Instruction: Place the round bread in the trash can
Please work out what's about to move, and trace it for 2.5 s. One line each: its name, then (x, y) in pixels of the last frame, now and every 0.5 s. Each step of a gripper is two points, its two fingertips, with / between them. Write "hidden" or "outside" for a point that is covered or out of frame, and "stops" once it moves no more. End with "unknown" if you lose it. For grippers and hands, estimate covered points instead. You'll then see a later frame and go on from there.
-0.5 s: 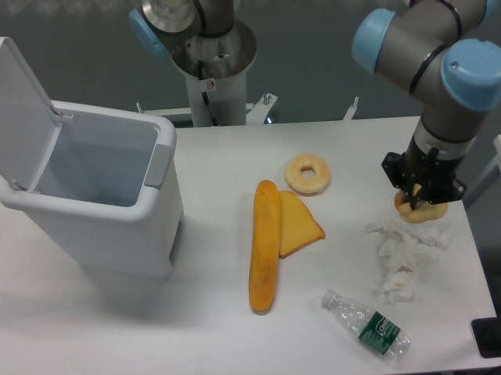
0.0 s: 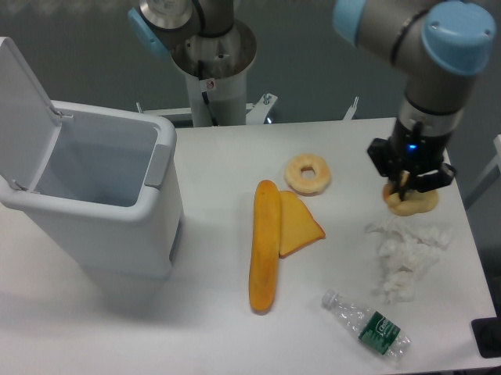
round bread roll: (410, 198) (319, 184) (205, 171) (131, 152) hidden hidden
gripper: (403, 196)/(403, 196) (311, 182)/(311, 182) (190, 165)/(190, 165) (106, 141)/(99, 137) (122, 128)/(74, 101) (222, 145)/(172, 125)

